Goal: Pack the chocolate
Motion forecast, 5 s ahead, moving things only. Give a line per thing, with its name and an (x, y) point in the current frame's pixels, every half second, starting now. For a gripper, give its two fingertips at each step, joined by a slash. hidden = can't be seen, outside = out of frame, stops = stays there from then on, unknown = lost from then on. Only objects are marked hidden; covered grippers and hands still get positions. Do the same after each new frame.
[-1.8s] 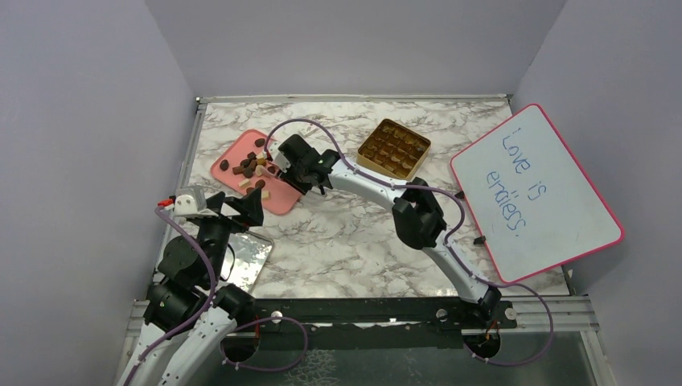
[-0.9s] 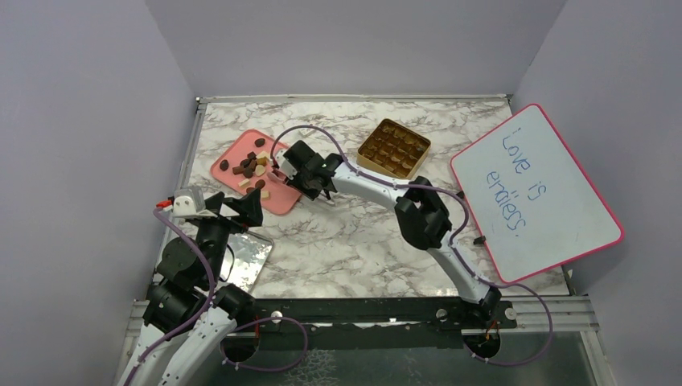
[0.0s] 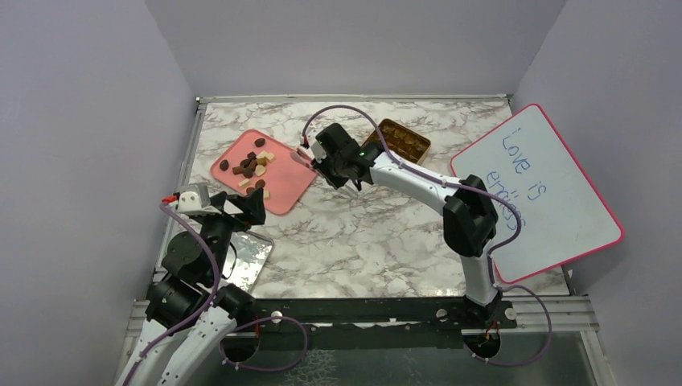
pink-tipped tongs: (323, 173) (369, 159) (415, 146) (414, 149) (413, 152) (411, 153) (395, 164) (369, 192) (352, 203) (342, 198) (320, 196)
brown chocolate piece: (297, 155) (349, 138) (401, 122) (399, 127) (399, 133) hidden hidden (399, 134) stops
robot's left gripper: (225, 191)/(259, 187) (238, 189)/(273, 187) (243, 189)/(278, 189) (243, 189)/(278, 189) (244, 189)/(279, 189) (259, 192)/(292, 194) (278, 186)/(309, 186) (317, 175)/(337, 172) (312, 182)/(331, 176) (289, 181)/(314, 177) (268, 186)/(298, 188)
robot's right gripper: (331, 181)/(334, 177) (372, 157)/(376, 154) (415, 154)/(420, 152) (415, 158)/(421, 156) (413, 160)/(422, 158) (412, 161)/(421, 158) (396, 170)/(404, 167) (364, 200)/(371, 195) (355, 209)/(361, 202) (351, 205)/(357, 198) (320, 195)/(326, 188)

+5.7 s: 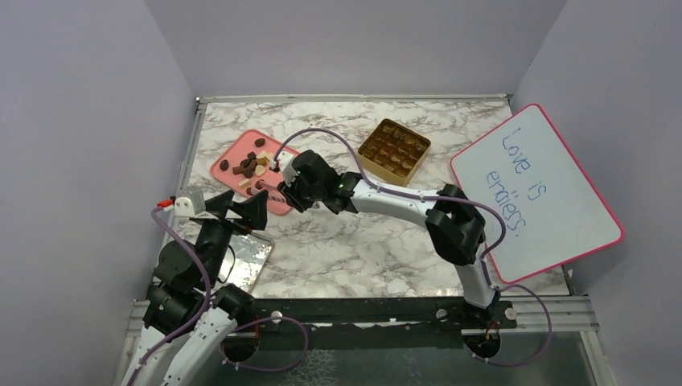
pink-tipped tongs: (283, 196) (287, 198) (290, 199) (293, 200) (296, 200) (298, 194) (299, 186) (303, 185) (304, 198) (303, 207) (303, 208)
robot's right gripper: (289, 201)/(294, 194) (290, 201)/(296, 193) (293, 206)/(298, 198) (290, 207)/(295, 199) (296, 208)/(300, 202) (300, 207)/(303, 202) (304, 193)/(307, 189) (311, 192)/(316, 185) (305, 206)/(312, 200) (302, 218)/(309, 211) (302, 215)/(306, 212)

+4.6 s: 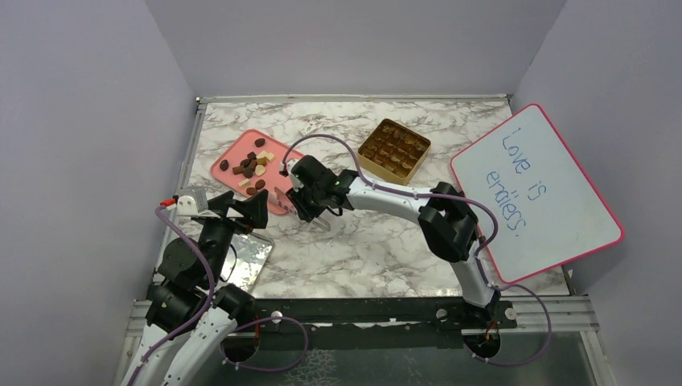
pink-tipped tongs: (303, 209) (303, 208) (314, 187) (367, 153) (391, 145) (398, 146) (400, 147) (394, 155) (375, 176) (348, 202) (338, 206)
white chocolate piece: (279, 197) (277, 195) (290, 170) (349, 131) (377, 123) (384, 126) stops
robot's left gripper: (232, 190)/(264, 189) (232, 191)/(264, 189) (235, 190)/(268, 188) (246, 189)/(279, 188) (262, 193)/(294, 195) (261, 193)/(293, 196) (262, 193)/(294, 196) (268, 198)/(299, 198) (295, 200)/(322, 199) (302, 179)/(322, 175) (291, 191)/(308, 187)
robot's right gripper: (300, 218)/(307, 212) (305, 215)/(308, 211) (319, 193)/(322, 190) (371, 155)/(375, 153) (399, 148)/(403, 147) (399, 150)/(405, 148) (399, 149)/(407, 147) (400, 161)/(408, 159) (371, 188)/(378, 184) (342, 213)/(348, 206) (339, 208)/(345, 201)

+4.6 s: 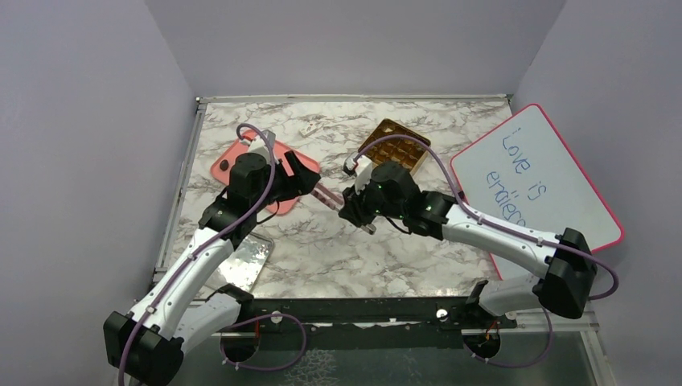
pink-tipped tongs: (342, 207) (337, 206) (332, 205) (302, 189) (287, 189) (281, 189) (281, 191) (278, 190) (285, 191) (295, 188) (330, 173)
round brown chocolate: hidden hidden hidden (260, 184) (260, 184) (259, 182) (259, 181) (257, 180) (262, 180) (271, 176) (307, 156)
robot's left gripper: (299, 180)/(319, 174) (291, 192)/(307, 188) (274, 191)/(301, 187) (243, 187)/(275, 183) (223, 190)/(255, 184) stops
robot's right gripper: (340, 213)/(346, 206) (339, 208)/(345, 202) (332, 209)/(338, 203) (301, 194)/(307, 188) (288, 192)/(293, 184) (284, 193)/(290, 185) (282, 195)/(287, 187) (284, 195)/(288, 190) (292, 198)/(295, 193) (301, 194)/(304, 190) (326, 183)/(329, 180)

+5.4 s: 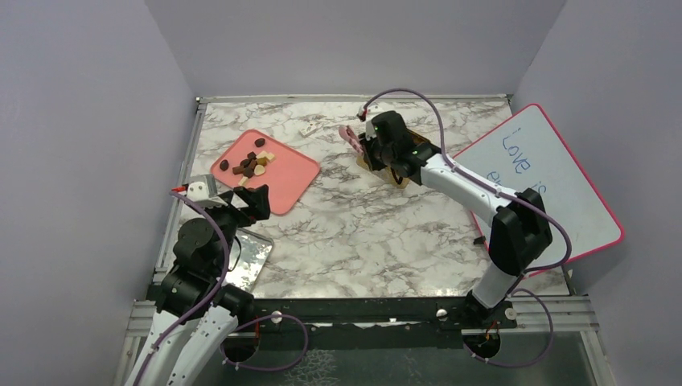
pink-tipped tongs: (369, 155) (391, 150) (396, 153) (394, 152) (390, 150) (359, 163) (309, 185) (284, 194) (276, 197) (276, 197) (282, 196)
round brown chocolate: (346, 133) (375, 129) (382, 135) stops
robot's left gripper: (232, 190)/(265, 184) (236, 190)/(269, 185) (237, 190)/(270, 185) (237, 190)/(270, 185) (237, 190)/(270, 186) (234, 188)/(267, 184) (228, 189)/(261, 184) (215, 192)/(247, 185) stops
robot's right gripper: (366, 159)/(370, 156) (395, 153)/(399, 152) (397, 157)/(403, 155) (397, 158)/(405, 156) (395, 152)/(403, 149) (359, 166)/(366, 162) (312, 192)/(319, 186) (279, 199)/(285, 192) (278, 203)/(284, 196) stops

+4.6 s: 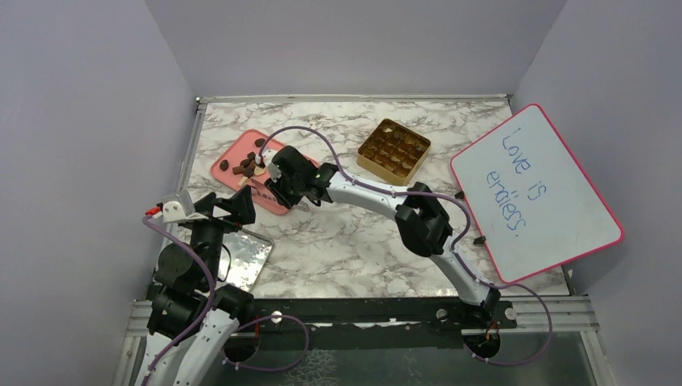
pink-tipped tongs: (277, 197) (283, 195) (290, 195) (296, 195) (299, 193) (308, 188) (332, 174) (386, 148) (382, 146) (363, 150) (349, 162)
round brown chocolate: (253, 189) (258, 183) (266, 180) (273, 180) (277, 177) (286, 172) (310, 164) (346, 140) (353, 139) (357, 139) hidden
robot's left gripper: (214, 191)/(247, 185) (214, 192)/(247, 185) (214, 192)/(247, 185) (214, 192)/(247, 185) (214, 192)/(247, 185) (214, 192)/(247, 185) (214, 191)/(247, 184) (216, 191)/(249, 184) (218, 190)/(251, 183) (265, 183)/(294, 177) (276, 177)/(304, 174)
robot's right gripper: (279, 204)/(284, 197) (283, 202)/(288, 196) (294, 203)/(299, 198) (301, 201)/(306, 195) (302, 201)/(307, 196) (307, 197)/(312, 192) (333, 183)/(339, 178) (387, 160)/(394, 157) (382, 150)/(388, 148) (369, 157)/(376, 156) (342, 173)/(349, 173)

